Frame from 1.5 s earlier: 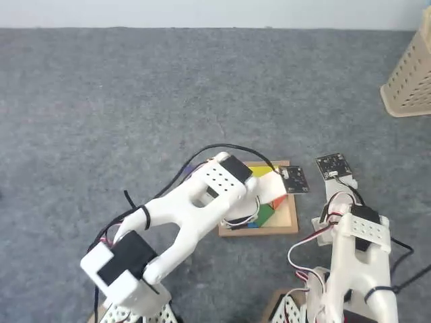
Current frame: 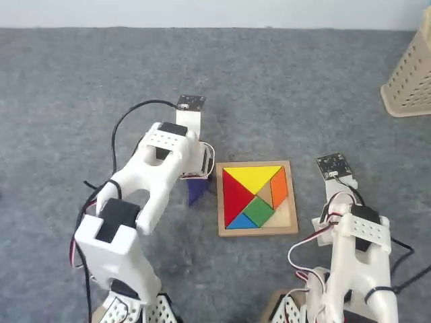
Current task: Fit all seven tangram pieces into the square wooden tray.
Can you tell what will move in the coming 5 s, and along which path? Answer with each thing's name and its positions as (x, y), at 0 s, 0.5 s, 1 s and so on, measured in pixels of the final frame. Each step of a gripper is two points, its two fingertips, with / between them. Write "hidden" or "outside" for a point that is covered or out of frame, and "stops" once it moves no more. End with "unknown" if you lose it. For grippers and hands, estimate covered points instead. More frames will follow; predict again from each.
purple triangle tangram piece: (195, 186) (196, 185) (196, 183) (196, 182) (172, 185) (170, 183) (170, 183) (170, 183) (170, 185) (180, 189) (184, 190)
left gripper: (188, 176)/(205, 178) (188, 178)/(205, 181) (188, 179)/(205, 184) (189, 180)/(205, 186) (164, 178)/(181, 181) (161, 177)/(178, 182) (162, 179)/(182, 188) (162, 178)/(183, 186) (163, 178)/(180, 185) (174, 182)/(191, 193) (178, 184)/(197, 196)

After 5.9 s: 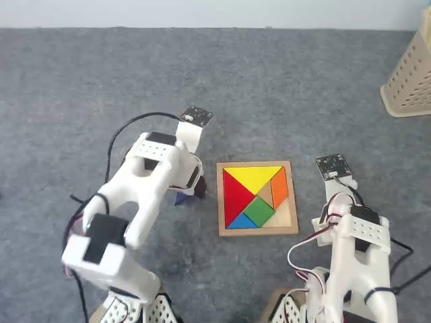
purple triangle tangram piece: (186, 188) (186, 188) (186, 188) (183, 188) (171, 182) hidden hidden hidden hidden hidden hidden
left gripper: (178, 184)/(201, 194) (178, 181)/(201, 188) (178, 183)/(203, 194) (177, 182)/(197, 191) (165, 176)/(181, 183) (189, 178)/(204, 186) (222, 183)/(236, 193) (255, 188)/(269, 199) (261, 196)/(274, 208) (266, 202)/(279, 214) (263, 192)/(275, 203)

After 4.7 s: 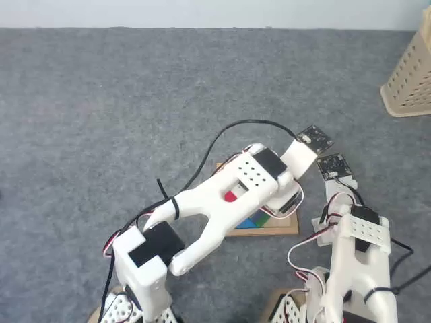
purple triangle tangram piece: hidden hidden (262, 201) (267, 206) (272, 212) (276, 217) (277, 217) (277, 217) (279, 217) (279, 217) hidden
left gripper: (269, 200)/(281, 212) (259, 186)/(271, 198) (253, 194)/(266, 206) (258, 199)/(270, 212) (263, 205)/(274, 218) (266, 209)/(277, 223) (266, 209)/(277, 223) (266, 207)/(277, 221) (264, 204)/(275, 218) (266, 206)/(276, 221) (273, 213)/(282, 226)

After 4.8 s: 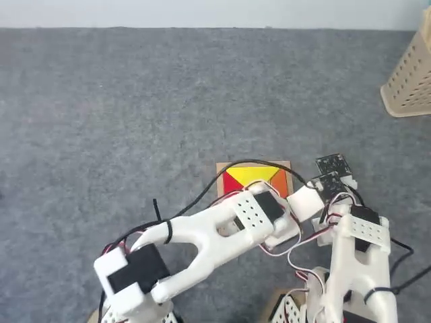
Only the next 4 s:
left gripper: (271, 213)/(281, 227) (274, 211)/(283, 225) (246, 190)/(257, 202) (185, 172)/(198, 179) (135, 197)/(148, 200) (124, 214)/(136, 215) (124, 216)/(136, 218) (125, 218)/(137, 219) (126, 219)/(138, 221)
right gripper: (325, 214)/(337, 211) (326, 214)/(338, 211) (326, 214)/(338, 212) (329, 215)/(341, 213) (325, 221)/(337, 218) (317, 225)/(329, 222) stops

